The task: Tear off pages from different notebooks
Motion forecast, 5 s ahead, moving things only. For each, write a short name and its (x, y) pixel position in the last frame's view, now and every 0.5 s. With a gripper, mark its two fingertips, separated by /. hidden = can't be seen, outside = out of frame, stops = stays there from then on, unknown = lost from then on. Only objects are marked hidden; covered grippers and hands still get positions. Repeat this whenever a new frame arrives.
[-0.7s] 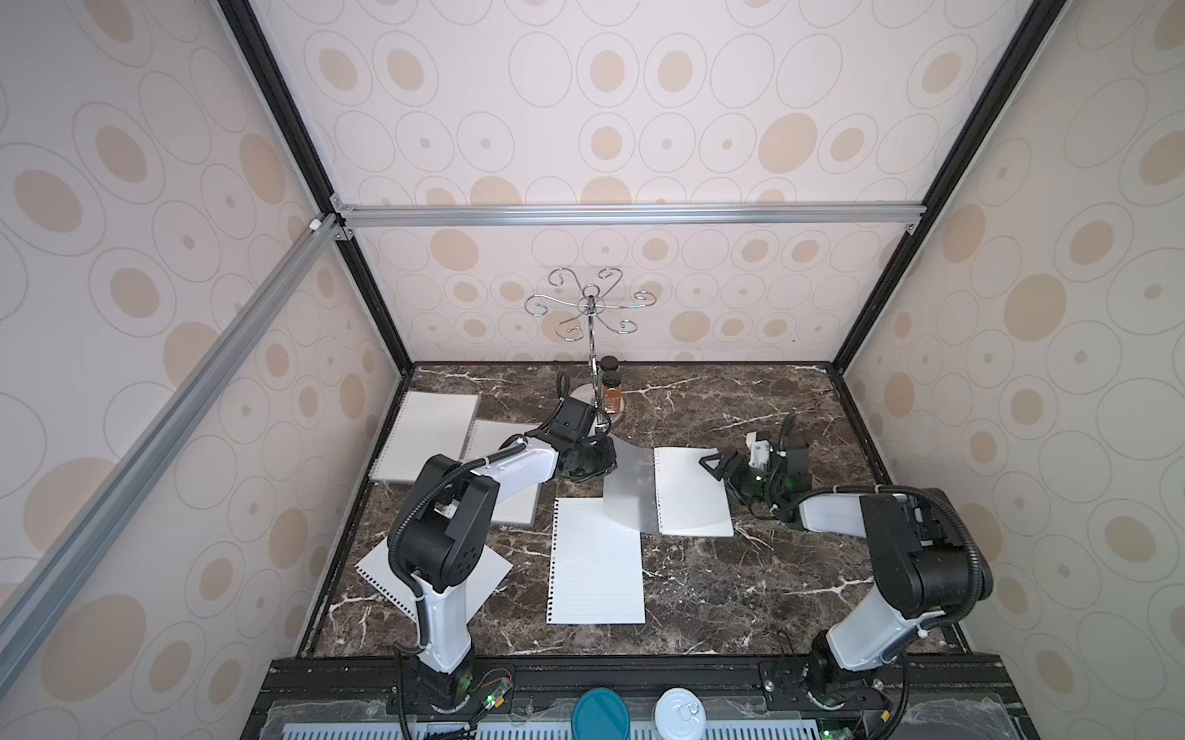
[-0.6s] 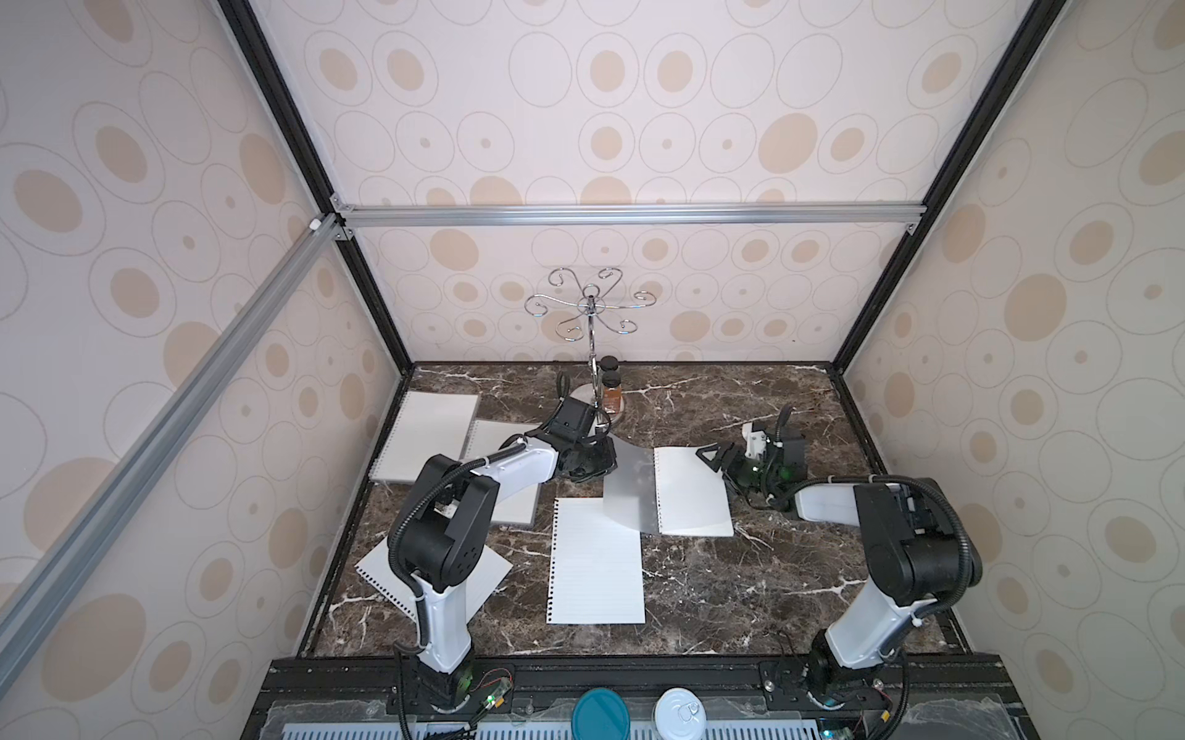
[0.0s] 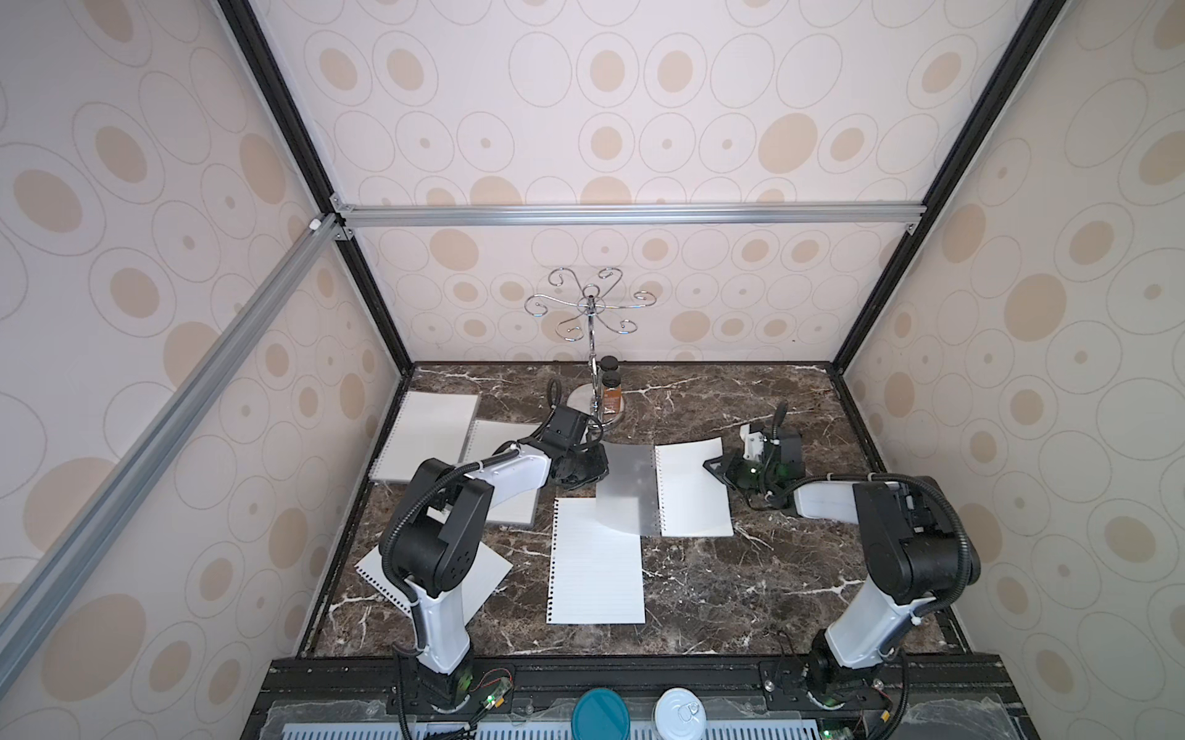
small spiral notebook with translucent cover: (665, 490) (666, 492) (668, 495) (668, 496) (665, 493) (651, 472) (653, 470) (652, 459) (665, 470) (662, 462) (661, 459)
small white notebook page: (693, 488) (695, 494) (697, 501) (699, 503) (705, 502) (720, 491) (735, 499) (743, 526) (739, 545) (739, 562) (743, 574)
robot's left gripper: (607, 471)/(607, 471) (609, 467)/(609, 467) (612, 469)/(612, 469) (614, 469)/(614, 469) (615, 470)/(615, 470) (600, 465)/(600, 465) (599, 466)/(599, 466) (607, 436)/(607, 436) (663, 433)/(663, 433) (676, 435)/(693, 427) (689, 423)/(718, 418)
robot's right gripper: (706, 464)/(706, 464) (711, 471)/(711, 471) (714, 486)/(714, 486) (717, 485)/(717, 485) (720, 489)/(720, 489) (742, 489)/(742, 489) (771, 476)/(771, 476) (760, 500)/(760, 500) (752, 515)/(752, 515) (750, 530)/(750, 530) (751, 542)/(751, 542)

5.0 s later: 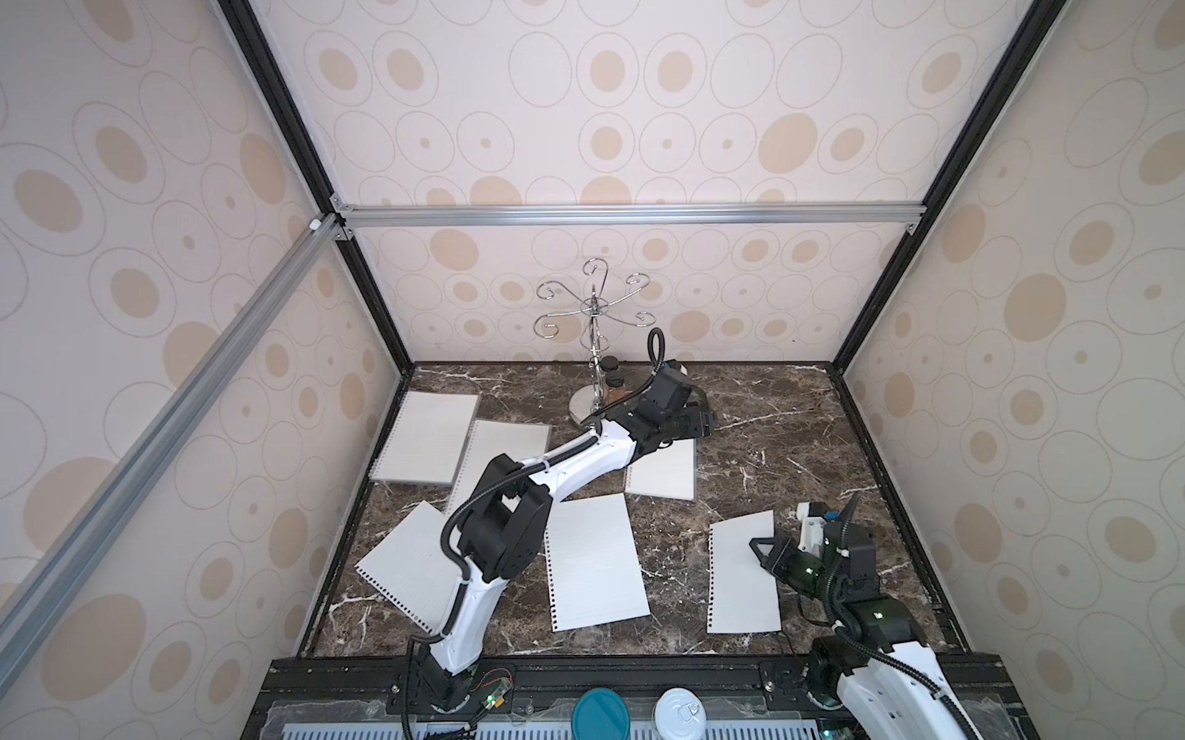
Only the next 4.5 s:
small white notebook page: (744, 573) (724, 575) stops
robot's left gripper: (687, 422)/(716, 416) (597, 444)/(644, 446) (542, 461)/(592, 465) (506, 469)/(560, 472) (442, 489)/(494, 477) (448, 470)/(495, 464) (445, 469)/(494, 464) (434, 466)/(481, 456) stops
robot's right gripper: (752, 542)/(752, 542) (736, 547)/(736, 547) (720, 528)/(737, 542) (763, 495)/(796, 520) (773, 472)/(819, 481) (752, 469)/(796, 469) (746, 468)/(790, 466) (761, 460)/(806, 464) stops

